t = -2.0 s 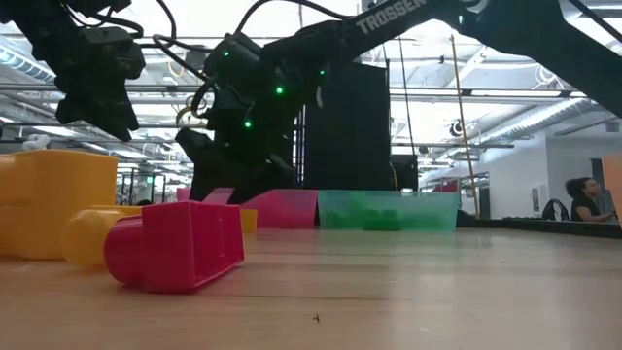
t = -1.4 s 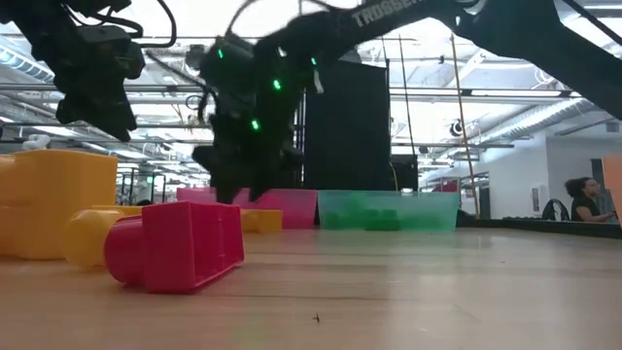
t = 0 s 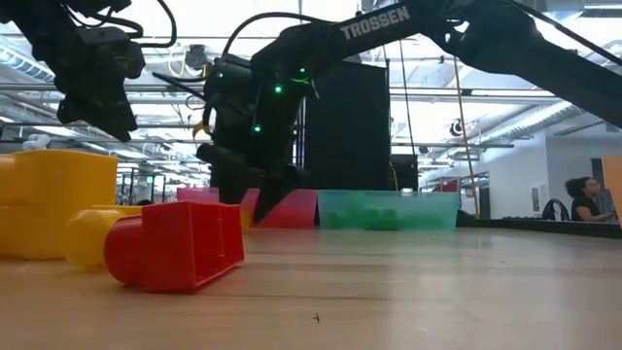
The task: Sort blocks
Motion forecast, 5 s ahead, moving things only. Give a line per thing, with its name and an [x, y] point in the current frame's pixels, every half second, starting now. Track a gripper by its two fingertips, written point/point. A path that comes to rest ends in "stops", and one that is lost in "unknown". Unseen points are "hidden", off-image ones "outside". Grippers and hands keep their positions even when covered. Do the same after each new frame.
small yellow block: [231, 220] hidden [224, 215] [266, 104] hidden hidden hidden hidden hidden hidden hidden
large yellow block: [52, 204] [52, 204] [52, 204] [52, 204] [52, 204] [52, 204] [52, 204] [52, 204] [52, 204] [55, 204] [94, 203]
robot's left gripper: [130, 140]/[136, 130] [132, 140]/[138, 131] [132, 140]/[139, 130] [132, 140]/[139, 130] [133, 140]/[141, 130] [143, 138]/[152, 128] [142, 143]/[151, 134] [142, 143]/[151, 135] [140, 144]/[148, 136] [132, 148]/[141, 140] [132, 148]/[141, 140]
robot's right gripper: [228, 215]/[259, 214] [222, 222]/[244, 220] [251, 225]/[252, 225] [281, 119]/[281, 119] outside outside outside [311, 19]/[333, 64] [94, 51]/[137, 89] [20, 153]/[89, 177] [95, 210]/[128, 214]

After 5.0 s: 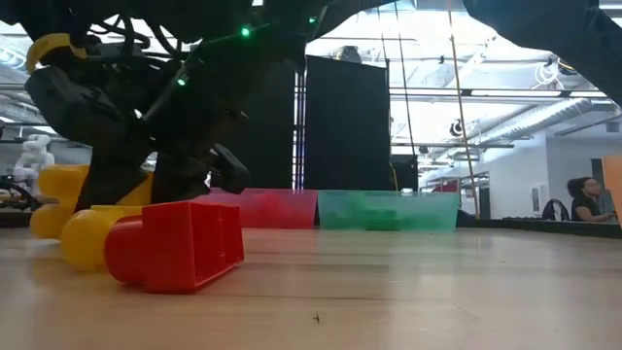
large yellow block: [94, 203] [335, 96] [527, 10] hidden hidden hidden hidden hidden hidden hidden hidden
red block: [176, 247] [176, 247] [176, 247] [176, 247] [176, 247] [176, 247] [176, 247] [176, 247] [176, 247] [220, 248] [302, 235]
robot's right gripper: [95, 210]/[128, 214] [206, 122]/[227, 129] outside outside outside outside outside/[312, 34] [150, 111]/[251, 166] [134, 179]/[238, 235] [221, 265]/[305, 288] [324, 281]/[363, 282]

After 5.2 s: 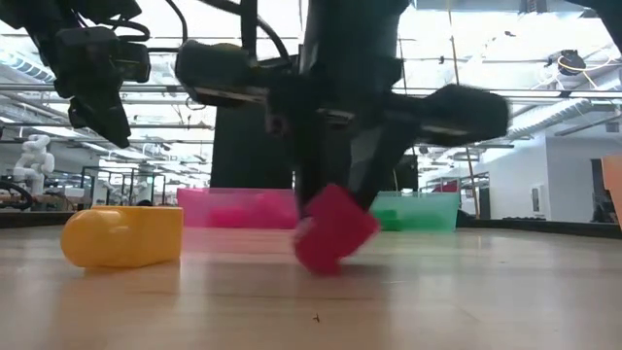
red block: [334, 229] [294, 192] [255, 155] [260, 133] [272, 152] [271, 209] stops
small yellow block: [122, 236] [122, 236] [122, 236] [122, 236] [122, 236] [122, 236] [122, 236] [122, 236] [128, 233] [139, 227] hidden
robot's left gripper: [128, 147]/[129, 137] [129, 148]/[130, 138] [125, 150]/[126, 141] [123, 151]/[126, 143] [123, 151]/[125, 142] [123, 151]/[125, 142] [119, 153]/[121, 145] [117, 152]/[118, 144] stops
robot's right gripper: [325, 259]/[352, 260] [289, 177]/[291, 177] [250, 148]/[251, 149] [257, 123]/[262, 126] [252, 117]/[274, 133] [247, 119]/[271, 137] [147, 92]/[207, 127] [91, 196]/[178, 233] [131, 253]/[199, 276] [167, 233]/[202, 243] [472, 0]/[516, 5]

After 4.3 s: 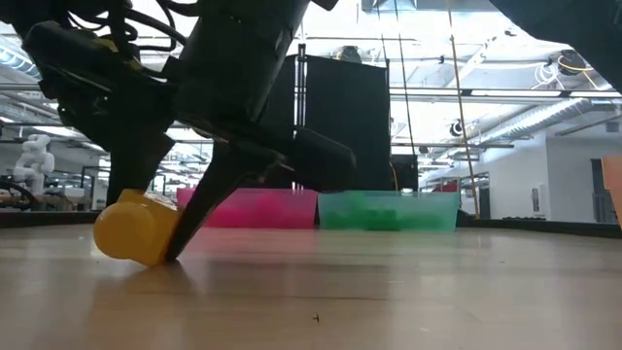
robot's left gripper: [115, 150]/[115, 142] [114, 151]/[114, 143] [118, 150]/[119, 143] [128, 146]/[129, 138] [126, 146]/[127, 138] [122, 148]/[122, 139] [115, 151]/[116, 143] [117, 151]/[118, 143] [115, 153]/[116, 145] stops
robot's right gripper: [154, 255]/[188, 266] [294, 109]/[332, 118] outside outside outside outside/[107, 75] [3, 79]/[92, 143] outside/[12, 58] outside outside outside

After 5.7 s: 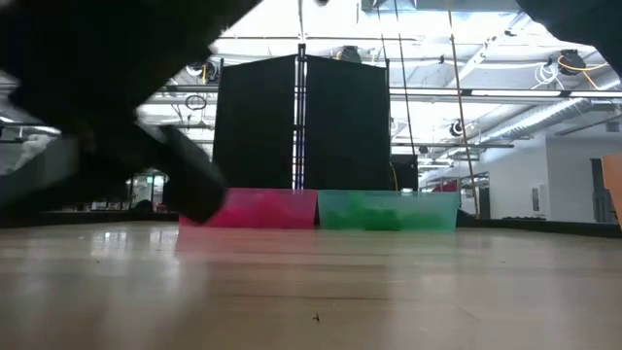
small yellow block: hidden hidden hidden [318, 231] [318, 231] [319, 230] [320, 227] [421, 6] hidden hidden hidden
robot's left gripper: [119, 156]/[120, 150] [119, 156]/[121, 150] [123, 154]/[125, 148] [123, 154]/[124, 148] [123, 154]/[125, 147] [125, 153]/[126, 147] [125, 154]/[126, 148] [129, 152]/[130, 145] [137, 147]/[139, 139] [136, 147]/[139, 139] [178, 82]/[179, 64]
robot's right gripper: outside [123, 278]/[154, 280] [293, 154]/[309, 154] [302, 92]/[340, 104] [301, 207]/[352, 199] [305, 255]/[351, 240] [321, 238]/[338, 233] [421, 20]/[442, 35] outside outside outside/[562, 31]

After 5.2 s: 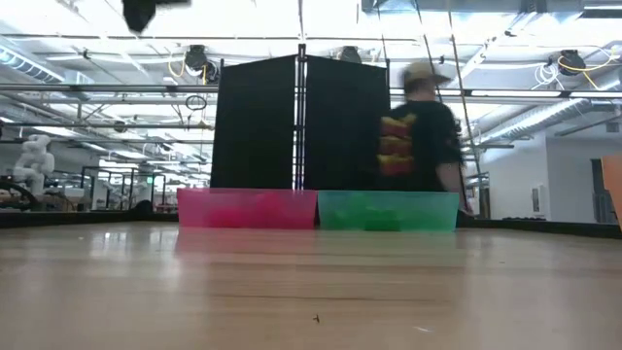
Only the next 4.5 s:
robot's left gripper: [191, 5]/outside outside outside outside [135, 21]/outside [158, 90]/[147, 72] [159, 91]/[149, 75] [161, 93]/[153, 78] [165, 97]/[158, 86] [167, 109]/[159, 100]
robot's right gripper: outside outside outside outside outside outside/[528, 30] [498, 70]/[493, 92] [525, 50]/[492, 74] [526, 69]/[495, 85] [518, 89]/[490, 105]

